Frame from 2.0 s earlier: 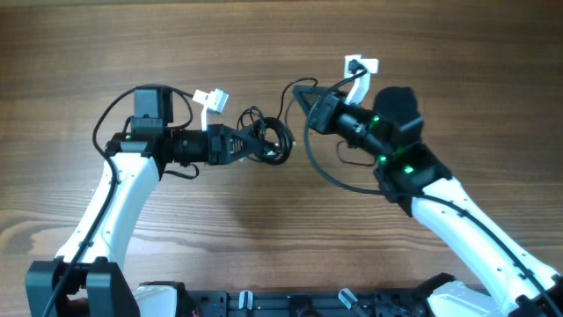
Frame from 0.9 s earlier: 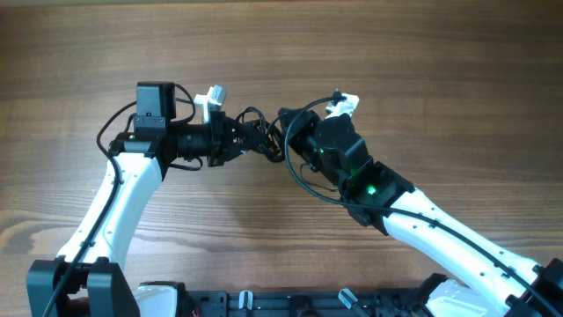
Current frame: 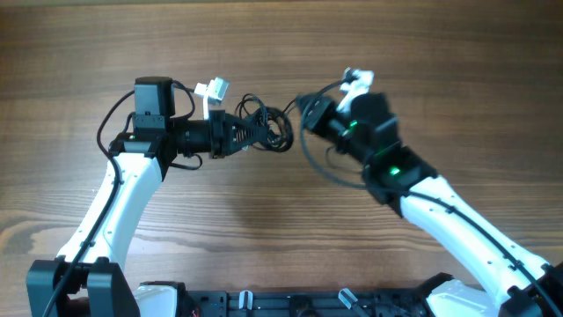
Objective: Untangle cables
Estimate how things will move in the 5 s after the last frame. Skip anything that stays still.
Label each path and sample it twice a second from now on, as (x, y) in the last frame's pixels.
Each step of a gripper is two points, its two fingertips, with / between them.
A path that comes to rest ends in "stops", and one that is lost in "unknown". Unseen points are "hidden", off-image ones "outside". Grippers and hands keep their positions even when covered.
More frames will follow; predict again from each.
long thin black cable: (267, 125) (273, 135) (277, 132) (269, 128) (260, 123) (253, 123) (249, 124) (250, 122) (251, 120) (251, 121) (258, 126)
short thin black cable: (274, 122) (280, 129) (281, 131) (275, 128) (268, 124) (260, 122) (255, 123) (255, 125) (256, 128) (257, 131) (263, 135)
thick black USB cable: (272, 129) (278, 139) (283, 137) (273, 131) (263, 125) (255, 123) (250, 120) (249, 113) (249, 106) (248, 101) (262, 109)
robot's left gripper: (265, 133)/(265, 133) (267, 148)/(268, 148) (273, 144)/(273, 145) (261, 135)/(261, 135) (261, 130)/(261, 130) (246, 118)/(246, 117) (244, 117)/(244, 116) (258, 122)/(257, 121) (241, 90)/(240, 89) (237, 89)/(236, 88) (258, 102)/(258, 101)
robot's right gripper: (298, 97)/(298, 97) (282, 89)/(282, 89) (285, 101)/(285, 101) (276, 119)/(277, 119) (273, 123)/(304, 117) (292, 136)/(321, 152) (249, 131)/(270, 141) (255, 136)/(256, 137) (278, 189)/(282, 191) (301, 156)/(332, 164) (282, 144)/(302, 117)

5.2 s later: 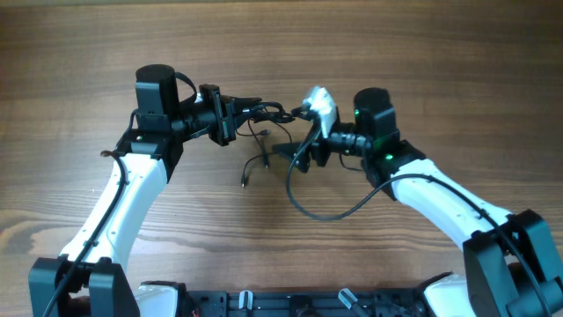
long thin black cable: (262, 129) (261, 129) (273, 119) (290, 107) (293, 112) (293, 121) (288, 128) (334, 128) (320, 130) (322, 132) (324, 134)
short thin black cable: (266, 137) (265, 137) (279, 121) (297, 101) (303, 106) (306, 117) (306, 129) (352, 129) (336, 132) (339, 134) (342, 136)
thick black USB cable: (268, 114) (268, 116) (280, 110) (296, 103) (302, 110) (305, 120) (304, 132) (352, 134) (334, 136) (338, 140) (341, 144)
robot's left gripper: (261, 104)/(260, 103) (261, 105)/(261, 104) (260, 123)/(260, 91) (254, 147)/(269, 127) (286, 138)/(304, 137) (303, 141)/(303, 141) (240, 126)/(240, 126) (165, 127)/(167, 125) (277, 152)/(303, 159) (307, 173)/(330, 188) (316, 181)/(339, 187)
robot's right gripper: (273, 147)/(291, 113) (265, 126)/(278, 102) (278, 115)/(278, 114) (310, 98)/(311, 98) (311, 114)/(311, 114) (308, 116)/(309, 116) (323, 131)/(324, 131) (362, 128)/(363, 128) (346, 130)/(348, 131) stops

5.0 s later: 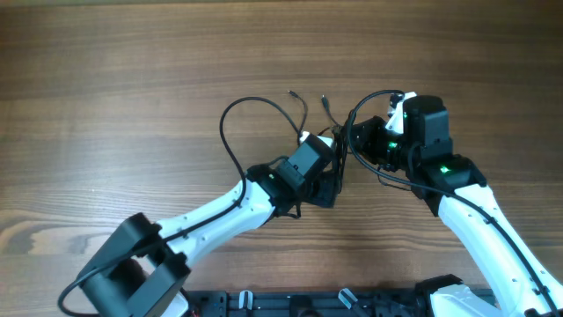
long thin black cable: (324, 134) (324, 131) (315, 134) (294, 144) (273, 155) (238, 148) (242, 148) (242, 148) (231, 153) (220, 157) (218, 161)
short thin black cable: (342, 136) (343, 131) (337, 133) (320, 144) (304, 155) (285, 157) (285, 156) (285, 156) (315, 150) (344, 143) (362, 141)
thick black USB cable: (341, 144) (341, 139) (336, 141) (324, 154) (312, 166) (297, 168) (295, 168) (295, 168) (319, 165) (343, 163) (362, 160)
robot's left gripper: (316, 181)/(339, 187) (322, 173)/(335, 172) (331, 167)/(331, 167) (270, 156)/(270, 156) (165, 119)/(166, 119) (166, 124)/(166, 124) (183, 127)/(183, 127) (183, 127)/(183, 127) (161, 119)/(161, 119) (58, 152)/(58, 152) (161, 120)/(166, 115)
robot's right gripper: (345, 130)/(348, 133) (347, 129)/(349, 131) (345, 129)/(347, 131) (385, 145)/(385, 146) (413, 147)/(416, 149) (352, 122)/(385, 132) (302, 169)/(329, 163) (303, 164)/(310, 162) (353, 136)/(353, 136) (486, 110)/(487, 111) (365, 103)/(365, 103)

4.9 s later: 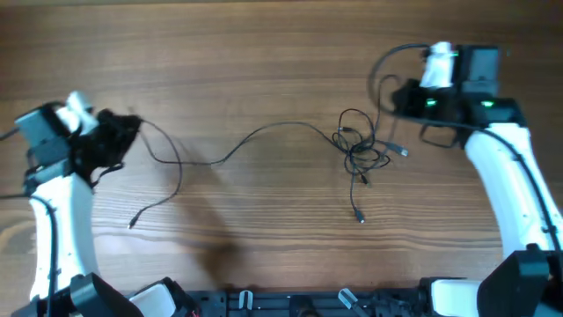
long thin black cable: (211, 161) (215, 163) (206, 167) (210, 164) (210, 162) (209, 162) (206, 162) (204, 162) (198, 166) (179, 171) (167, 171)
short thin black cable: (368, 138) (337, 147) (304, 153) (311, 148) (325, 144) (327, 144) (325, 144) (323, 145) (325, 135) (354, 119) (383, 132)
thick black USB cable: (362, 160) (348, 162) (326, 165) (323, 168) (325, 170) (325, 171) (325, 171) (325, 171) (318, 163) (292, 150) (267, 146)
robot's left gripper: (141, 121)/(142, 119) (173, 129)/(202, 109) (170, 131)/(196, 105) (185, 136)/(209, 109) (282, 135)/(315, 124) (296, 131)/(310, 126) (297, 141)/(297, 141) (272, 145)/(273, 145) (270, 145)/(270, 145) (170, 131)/(170, 131) (177, 114)/(177, 114)
robot's right gripper: (388, 97)/(388, 97) (292, 166)/(317, 141) (229, 146)/(253, 121) (315, 100)/(355, 99) (390, 104)/(429, 121) (360, 113)/(393, 118) (346, 127)/(373, 129) (293, 136)/(308, 129) (300, 147)/(300, 147) (444, 81)/(444, 81) (440, 96)/(440, 97)

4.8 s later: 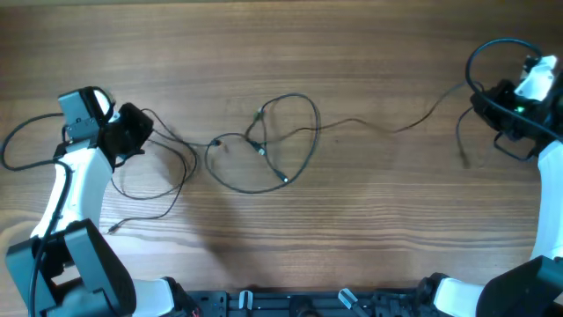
long thin black cable: (164, 171) (172, 171) (181, 171) (186, 171) (186, 171) (186, 171) (189, 170) stops
short thin black cable: (392, 126) (368, 140) (344, 155) (325, 163) (318, 162) (312, 160) (317, 126) (321, 138) (360, 131) (516, 138) (558, 173)
thick black USB cable: (267, 146) (266, 147) (265, 147) (265, 147) (265, 147) (265, 147) (278, 145) (286, 149) (285, 154) stops
robot's left gripper: (152, 121)/(152, 121) (213, 118)/(213, 118) (208, 128)/(209, 127) (208, 131)/(210, 130) (207, 131)/(210, 129) (207, 131)/(210, 129) (208, 132)/(208, 132) (203, 133)/(203, 133) (191, 145)/(216, 126) (179, 141)/(212, 118) (187, 145)/(222, 121)
robot's right gripper: (472, 97)/(472, 97) (367, 111)/(376, 112) (292, 130)/(323, 136) (283, 137)/(309, 156) (275, 123)/(297, 148) (282, 123)/(291, 134) (294, 115)/(294, 115) (327, 130)/(327, 130) (343, 113)/(343, 113) outside outside

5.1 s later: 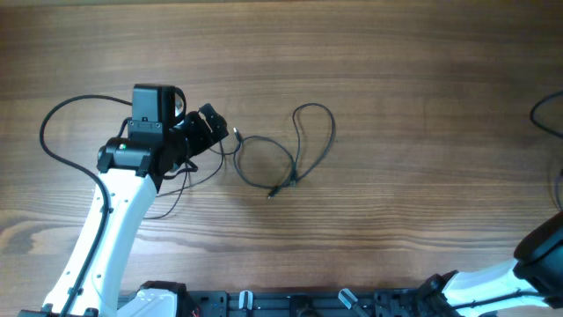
long thin black cable: (192, 171) (192, 170) (192, 170) (191, 169) (189, 169) (187, 168) (183, 169) (174, 174) (165, 179) (170, 180) (174, 179)
thick black USB cable: (285, 154) (285, 154) (285, 154) (285, 154) (285, 154) (285, 154) (288, 155) (305, 157) (322, 159) (323, 171) (322, 180)
robot's left gripper: (189, 145)/(224, 122) (195, 146)/(230, 123) (189, 148)/(225, 126) (170, 160)/(203, 129) (190, 146)/(210, 125) (209, 135)/(209, 135) (207, 104)/(207, 104) (210, 106)/(210, 106) (160, 123)/(160, 123) (169, 150)/(184, 110) (173, 151)/(189, 109)
robot's right gripper: outside outside (374, 86)/(401, 97) (275, 155)/(308, 141) (260, 180)/(290, 155) (261, 176)/(295, 158) (233, 177)/(260, 153) (245, 180)/(245, 179) (316, 142)/(316, 142) (317, 135)/(361, 136) (316, 147)/(357, 154)

